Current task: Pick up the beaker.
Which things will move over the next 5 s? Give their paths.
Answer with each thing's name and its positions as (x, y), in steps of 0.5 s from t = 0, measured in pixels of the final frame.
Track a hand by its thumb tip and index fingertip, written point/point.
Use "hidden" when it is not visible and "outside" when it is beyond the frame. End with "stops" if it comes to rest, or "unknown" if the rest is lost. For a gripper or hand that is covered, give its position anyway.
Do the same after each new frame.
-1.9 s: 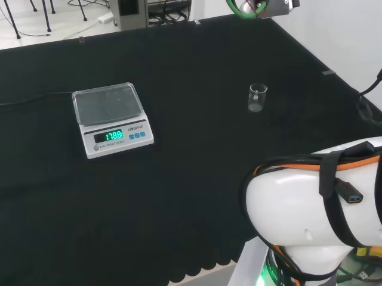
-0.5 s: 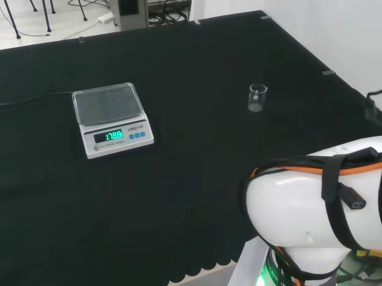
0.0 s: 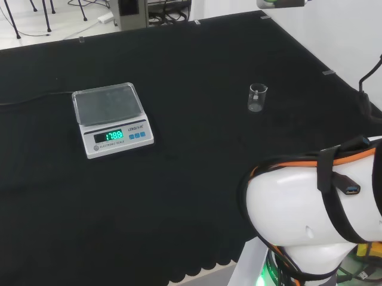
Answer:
white robot hand: outside (209, 2)/(217, 0) (213, 19)/(219, 4) (215, 33)/(220, 5) (219, 45)/(224, 8) (227, 49)/(231, 15) (233, 49)/(237, 17) (234, 56)/(238, 26) (236, 64)/(239, 35) (236, 71)/(240, 45) (239, 78)/(243, 55)

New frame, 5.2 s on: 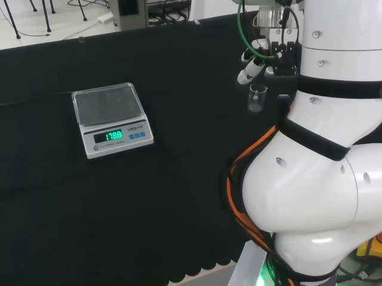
small clear glass beaker: (257, 98) (257, 98) (257, 98) (257, 98) (257, 98) (257, 98) (257, 98) (258, 97) (257, 94) (256, 91) (255, 88)
white robot hand: (241, 80)/(244, 59) (249, 85)/(252, 64) (247, 91)/(254, 69) (248, 99)/(255, 78) (247, 100)/(254, 79) (247, 102)/(253, 82) (249, 102)/(252, 87) (253, 102)/(253, 89) (252, 99)/(252, 86) (251, 96)/(251, 83) (251, 92)/(249, 80)

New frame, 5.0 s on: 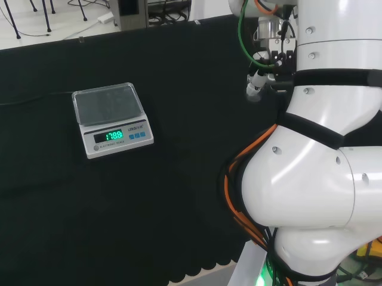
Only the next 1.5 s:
small clear glass beaker: (255, 88) (256, 72) (257, 57) (257, 48)
white robot hand: (251, 92)/(249, 80) (251, 77)/(250, 64) (252, 62)/(250, 47) (252, 52)/(250, 38)

